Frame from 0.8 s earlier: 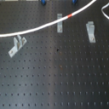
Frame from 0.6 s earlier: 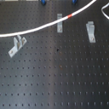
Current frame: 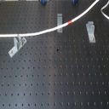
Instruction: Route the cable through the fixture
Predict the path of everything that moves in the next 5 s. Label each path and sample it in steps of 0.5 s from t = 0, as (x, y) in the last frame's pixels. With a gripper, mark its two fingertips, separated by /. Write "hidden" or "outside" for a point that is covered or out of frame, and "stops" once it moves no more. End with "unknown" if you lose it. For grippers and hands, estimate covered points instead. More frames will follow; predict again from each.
white cable with red band: (66, 24) (65, 33) (62, 31) (59, 29) (58, 29) (58, 28) (58, 28) (58, 29) (58, 30) (57, 31) (56, 32)
robot gripper: outside (98, 2)/(97, 0) (92, 4)/(91, 2) (86, 7)/(85, 4) (83, 11)/(82, 8) (83, 14)/(83, 11) (84, 16)/(83, 12) (84, 19)/(84, 15) (84, 20)/(84, 17) (82, 26)/(81, 23) (80, 28)/(80, 24)

